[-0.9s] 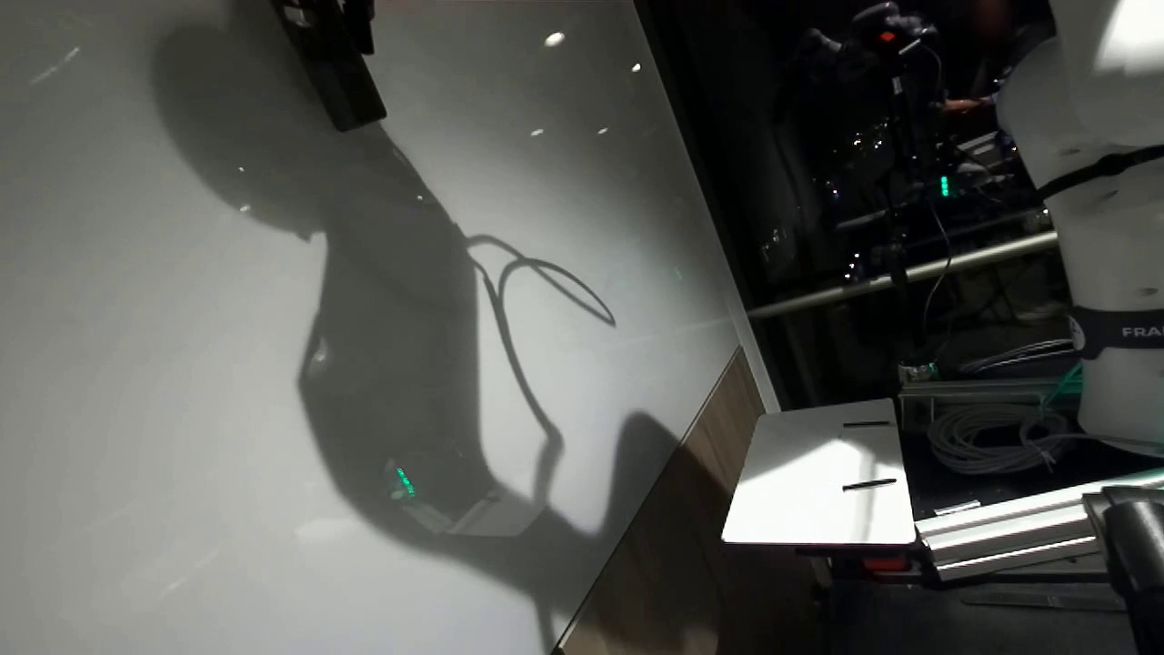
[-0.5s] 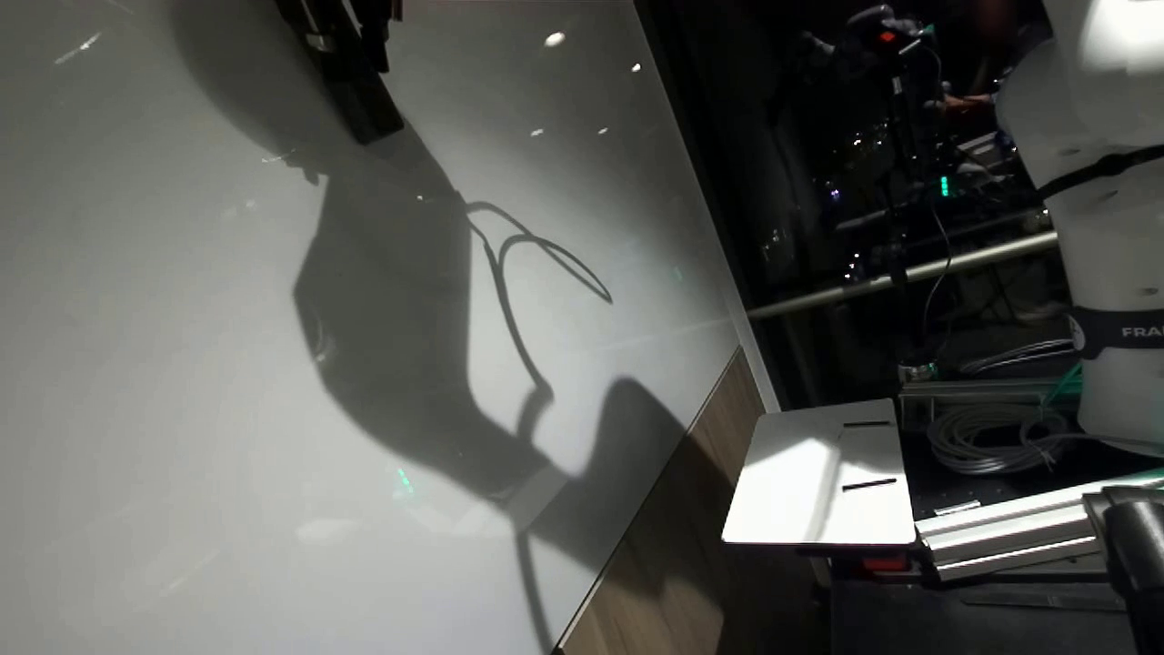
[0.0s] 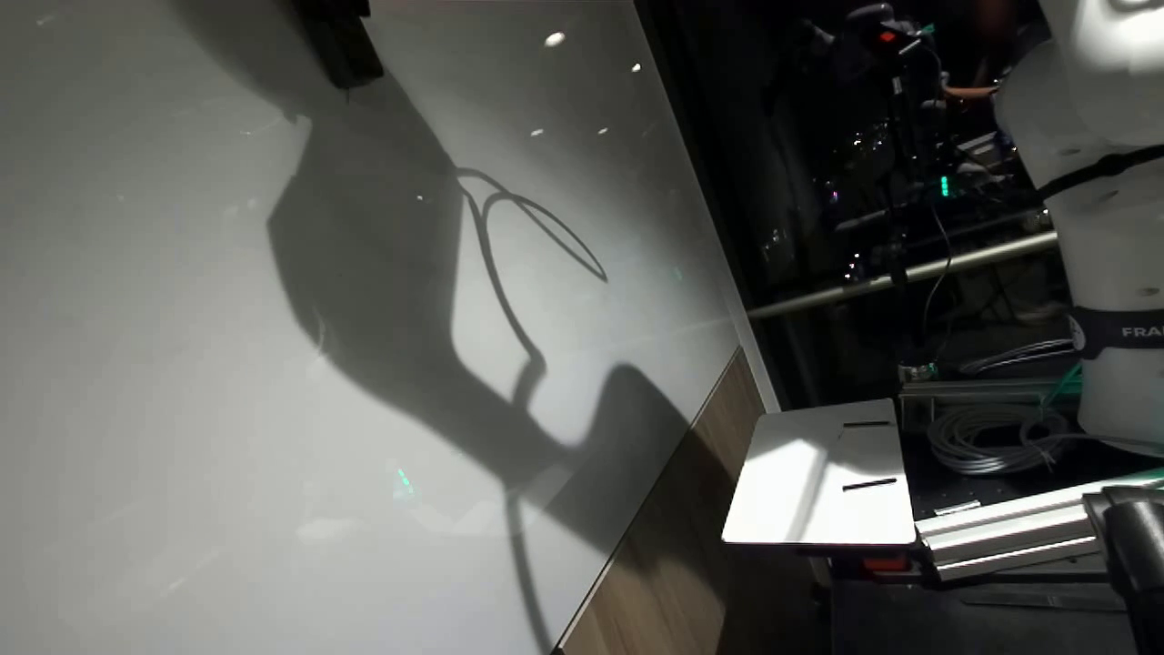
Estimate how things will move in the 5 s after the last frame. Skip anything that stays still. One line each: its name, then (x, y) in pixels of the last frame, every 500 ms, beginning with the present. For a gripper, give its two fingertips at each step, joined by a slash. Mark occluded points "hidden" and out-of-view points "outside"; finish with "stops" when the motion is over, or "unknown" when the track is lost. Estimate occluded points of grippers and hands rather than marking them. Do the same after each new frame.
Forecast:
black whiteboard eraser: (327, 13) (310, 1) (329, 40) (351, 84) (438, 159) (578, 239) (669, 301) (731, 358) (794, 415) (788, 415) (778, 413)
gripper: (370, 18)/(333, 22) outside (358, 23)/(320, 27) (398, 93)/(366, 105) (468, 165)/(444, 183) (605, 225)/(593, 250) (701, 297)/(695, 323) (783, 356)/(782, 385) (808, 395)/(807, 424) (792, 396)/(789, 424) (787, 395)/(781, 420)

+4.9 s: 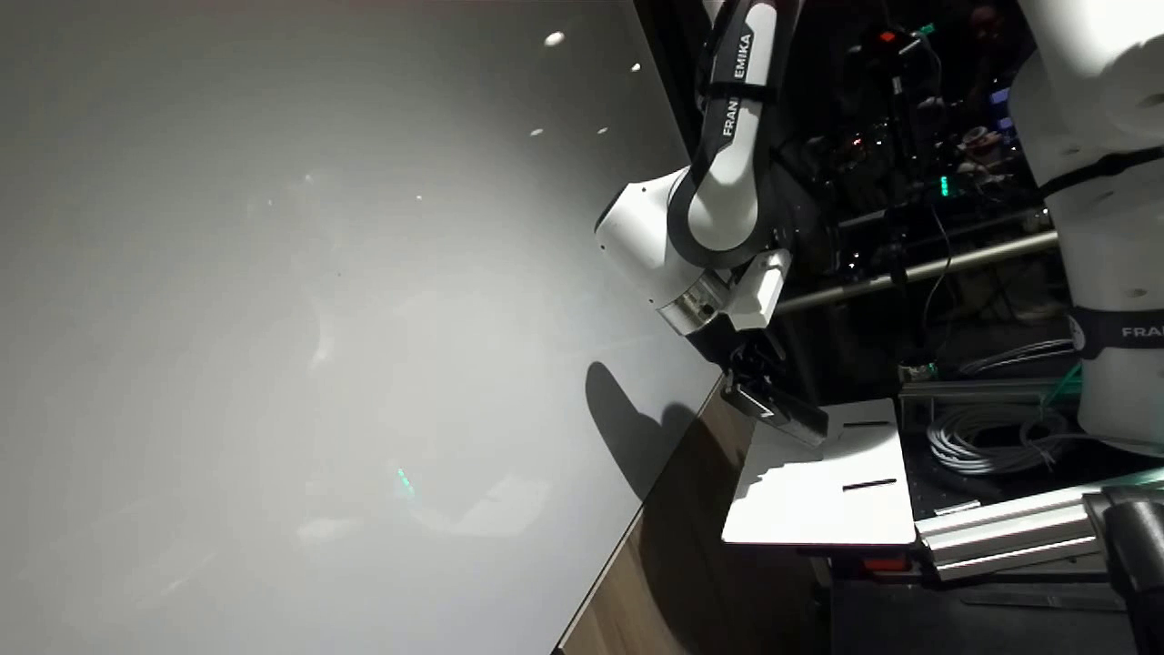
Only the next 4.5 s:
black whiteboard eraser: (777, 409) (780, 423) (790, 432) (794, 445) stops
gripper: (785, 391)/(779, 417) (790, 403)/(784, 428) (801, 410)/(796, 437) (803, 406)/(797, 441) (795, 396)/(787, 442) stops

